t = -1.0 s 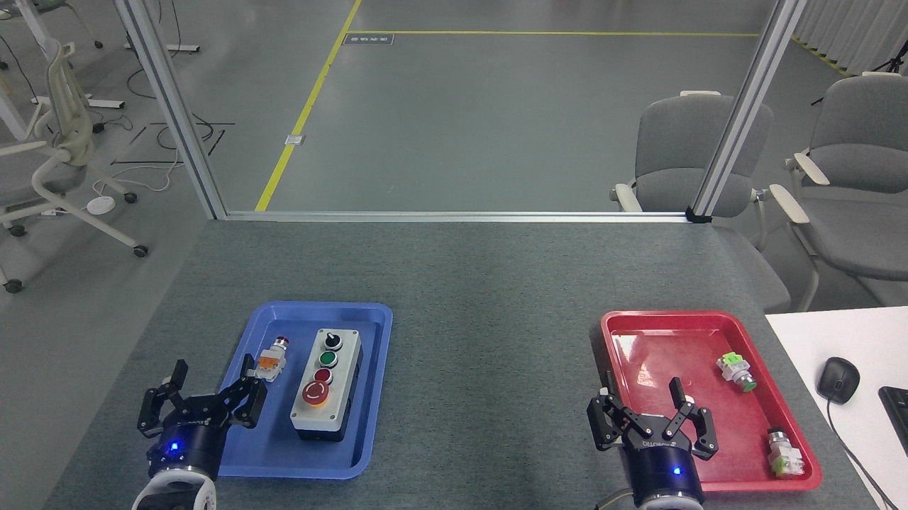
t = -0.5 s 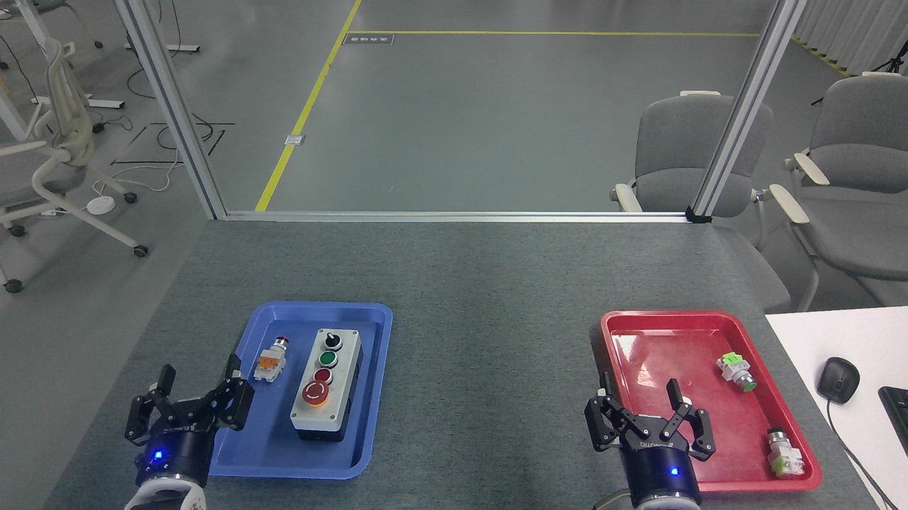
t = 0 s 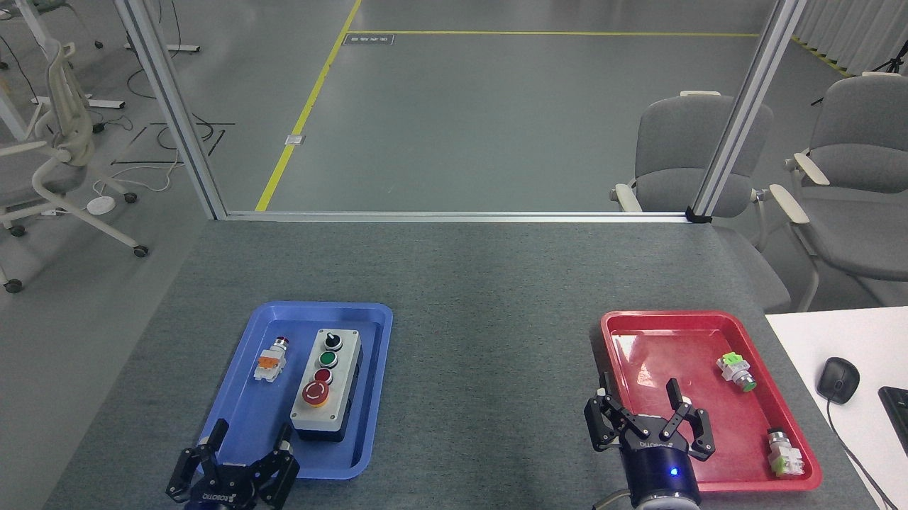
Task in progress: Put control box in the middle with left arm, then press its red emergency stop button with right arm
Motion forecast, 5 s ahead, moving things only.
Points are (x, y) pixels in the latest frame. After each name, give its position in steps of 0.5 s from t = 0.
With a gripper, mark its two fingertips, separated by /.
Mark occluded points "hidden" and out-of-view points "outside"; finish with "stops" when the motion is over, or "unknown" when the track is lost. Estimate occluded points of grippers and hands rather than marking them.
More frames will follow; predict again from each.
grey control box with buttons: (326, 384) (326, 384) (329, 378) (329, 377) (330, 377) (337, 370) (328, 313) (463, 348) (499, 381) (496, 388) (486, 394)
robot's left gripper: (222, 419)/(281, 421) (289, 416)/(345, 422) (289, 407)/(344, 413) (282, 409)/(336, 414) (291, 389)/(344, 393) (330, 377)/(330, 377) (315, 318)/(315, 318) (463, 352)/(463, 352) (494, 389)/(499, 391) (466, 377)/(516, 404) (372, 385)/(422, 413)

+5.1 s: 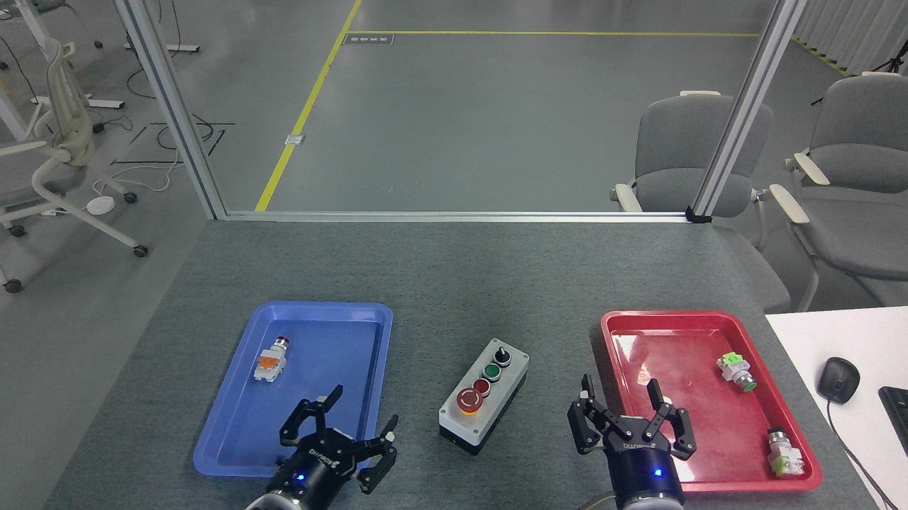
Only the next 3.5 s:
robot's left gripper: (346, 387)/(397, 413) (149, 350)/(211, 353) (113, 333)/(173, 319) (149, 337)/(205, 322) (152, 336)/(210, 323) (209, 364)/(263, 351) stops
robot's right gripper: (646, 378)/(588, 375) (570, 376)/(536, 378) (483, 367)/(473, 369) (461, 383)/(451, 385) (462, 390)/(462, 390) (478, 387)/(478, 387) (594, 376)/(555, 377) (674, 384)/(613, 378)

